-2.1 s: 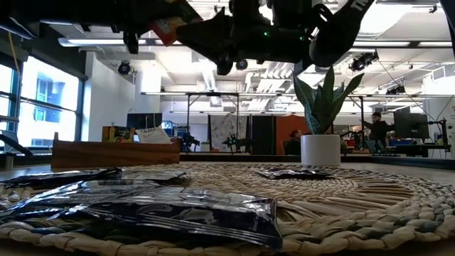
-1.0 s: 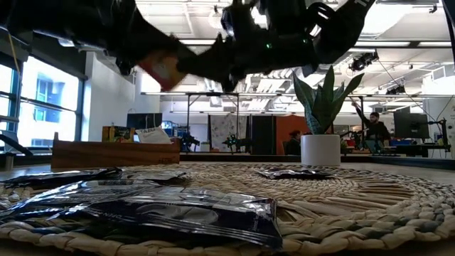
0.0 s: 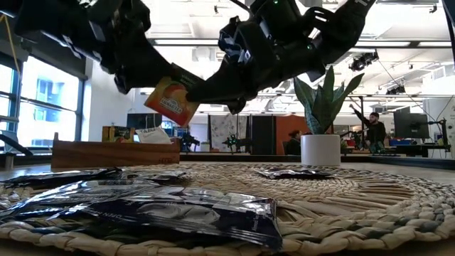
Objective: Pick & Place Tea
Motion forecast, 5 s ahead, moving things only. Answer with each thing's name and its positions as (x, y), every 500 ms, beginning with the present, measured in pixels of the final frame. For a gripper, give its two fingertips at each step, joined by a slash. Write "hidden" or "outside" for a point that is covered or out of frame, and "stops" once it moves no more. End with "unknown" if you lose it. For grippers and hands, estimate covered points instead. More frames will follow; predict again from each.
orange tea packet: (175, 96) (174, 94) (157, 102) (137, 113) (123, 123) (118, 129) (118, 133) (120, 139) stops
robot's left gripper: (177, 85)/(179, 74) (182, 70)/(182, 66) (183, 70)/(183, 69) (144, 75)/(144, 75) (122, 109)/(122, 109) (120, 111)/(120, 111) (118, 117)/(120, 117) (113, 126)/(122, 127) (123, 127)/(131, 126) (138, 107)/(145, 105) (121, 133)/(122, 133)
robot's right gripper: (188, 97)/(188, 98) (187, 96)/(187, 96) (186, 92)/(186, 96) (250, 98)/(249, 100) (249, 92)/(248, 94) (248, 91)/(247, 93) (246, 89)/(245, 91) stops

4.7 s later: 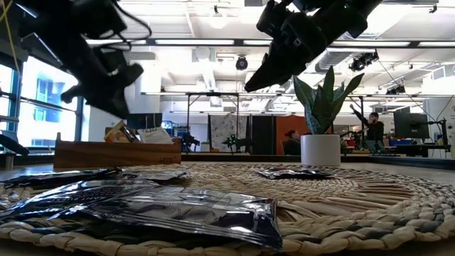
robot's left gripper: (127, 119)/(130, 118) (123, 130)/(123, 130) (109, 129)/(109, 129) (114, 137)/(114, 137) (116, 137)/(116, 137) (119, 136)/(119, 136) (131, 143)/(131, 143) (159, 74)/(159, 74) (139, 75)/(140, 74) (123, 144)/(108, 133) (125, 176)/(112, 176)
robot's right gripper: (247, 87)/(246, 90) (246, 86)/(245, 89) (246, 86)/(245, 89) (245, 85)/(244, 87) (245, 85)/(244, 87) (245, 84)/(243, 87) (244, 83)/(243, 86) (246, 81)/(244, 83) (245, 65)/(242, 69) (242, 60)/(239, 65) (243, 60)/(239, 65)

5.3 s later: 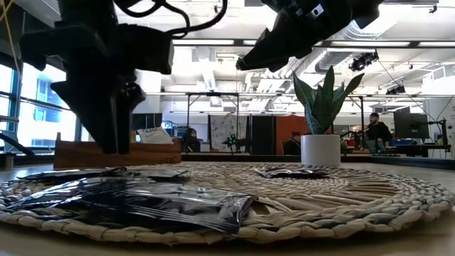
dark green tea packet: (146, 174) (149, 173) (143, 173) (137, 173) (134, 173) (134, 173) (134, 173) (136, 171) (168, 132) (181, 95) (167, 61)
dark green tea packet: (73, 174) (75, 177) (74, 176) (73, 174) (73, 174) (73, 174) (72, 172) (68, 167) (76, 171) (80, 173) (80, 173)
round woven placemat: (225, 203) (224, 203) (222, 201) (220, 200) (219, 199) (219, 199) (219, 199) (218, 199) (214, 196) stops
navy foil tea packet: (171, 208) (176, 208) (175, 206) (174, 204) (173, 203) (173, 203) (172, 203) (166, 202) (175, 199) (181, 197) (181, 197)
navy foil tea packet: (83, 194) (87, 195) (87, 193) (87, 192) (87, 191) (87, 191) (86, 192) (82, 194) (97, 191) (105, 190) (105, 190)
robot's left gripper: (125, 154)/(114, 154) (115, 175)/(101, 175) (94, 187)/(91, 186) (125, 140)/(124, 140) (116, 146)/(111, 143) (145, 149)/(141, 143) (126, 157)/(125, 149) (123, 183)/(119, 179) (131, 168)/(127, 163) (181, 67)/(174, 49) (183, 7)/outside
robot's right gripper: (244, 62)/(240, 66) (245, 63)/(241, 67) (245, 63)/(241, 67) (242, 57)/(237, 61) (205, 106)/(201, 109) (197, 140)/(187, 133) (186, 174)/(175, 164) (179, 174)/(169, 164) (176, 123)/(176, 123) (225, 58)/(224, 58) outside

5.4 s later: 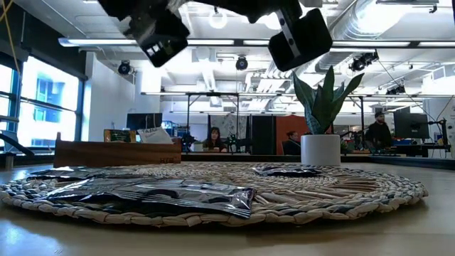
dark green tea packet: (155, 34) (154, 51) (152, 67) (136, 79) (105, 89) (94, 116) (86, 124) (80, 137) (78, 140) stops
robot's left gripper: (187, 32)/outside (186, 19)/outside (171, 33)/(170, 32) (155, 58)/(155, 57) (113, 93)/(113, 93) (101, 113)/(101, 113) (93, 120)/(93, 120) (89, 117)/(99, 116) (134, 81)/(141, 74) (122, 104)/(121, 88) (115, 146)/(104, 138)
robot's right gripper: outside (185, 5)/(184, 4) (186, 23)/(180, 13) (231, 66)/(227, 62) (229, 69)/(226, 67) (227, 62)/(223, 60) (227, 62)/(223, 60) (229, 56)/(225, 55) (221, 47)/(217, 46) (219, 43)/(210, 46) (215, 110)/(207, 111)

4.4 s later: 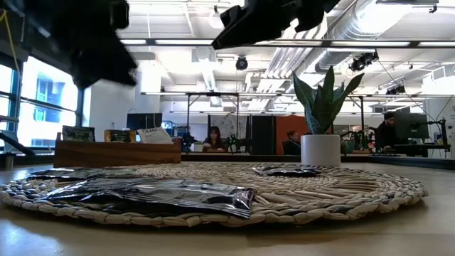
dark green tea packet: (80, 173) (80, 173) (80, 173) (80, 175) (81, 174) (102, 142) (106, 119) (97, 116) (90, 118) (83, 131) (80, 142)
round woven placemat: (213, 194) (213, 194) (213, 194) (213, 192) (211, 191) (210, 190) (209, 186) stops
navy foil tea packet: (181, 197) (181, 197) (181, 197) (197, 196) (224, 195) (236, 194) (235, 190) (233, 187) stops
navy foil tea packet: (105, 190) (105, 190) (105, 190) (115, 189) (132, 189) (142, 188) (149, 185) stops
dark purple tea packet: (287, 171) (287, 171) (287, 171) (284, 170) (281, 170) (279, 169) (273, 168) stops
robot's left gripper: (136, 83)/(137, 66) (101, 153)/(91, 143) (121, 151)/(108, 143) (98, 184)/(85, 177) (90, 182)/(88, 181) (119, 137)/(119, 137) (109, 84)/(109, 84) (87, 115)/(87, 115) (86, 107)/(86, 107) (81, 113)/(84, 113) (78, 115)/(88, 115)
robot's right gripper: (220, 43)/(214, 45) (217, 100)/(208, 100) (221, 160)/(214, 159) (223, 171)/(217, 169) (225, 172)/(218, 170) (225, 173)/(219, 170) (221, 170)/(216, 168) (221, 170)/(217, 168) (220, 170)/(216, 168) (220, 170)/(216, 168) (215, 166)/(210, 164)

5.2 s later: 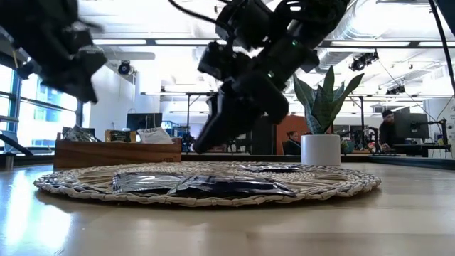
navy foil tea packet: (232, 187) (232, 187) (232, 187) (232, 187) (232, 187) (232, 187) (231, 187) (231, 186) (230, 185) (244, 185) (254, 185)
navy foil tea packet: (152, 183) (152, 183) (152, 183) (152, 183) (152, 183) (152, 183) (152, 182) (152, 182) (151, 181) (162, 182) (170, 182)
robot's left gripper: (89, 101)/(98, 101) (109, 83)/(110, 83) (73, 124)/(73, 124) (74, 131)/(74, 131) (90, 126)/(90, 126) (123, 57)/(123, 57) (111, 60)/(111, 60) (139, 67)/(145, 63) (140, 78)/(147, 74) stops
robot's right gripper: (199, 151)/(196, 149) (205, 90)/(205, 90) (213, 86)/(213, 85) (213, 86)/(213, 86) (214, 87)/(214, 87) (258, 61)/(257, 61) (263, 85)/(260, 85) (269, 145)/(258, 143) (267, 180)/(259, 174) (265, 167)/(265, 167) (262, 148)/(256, 145)

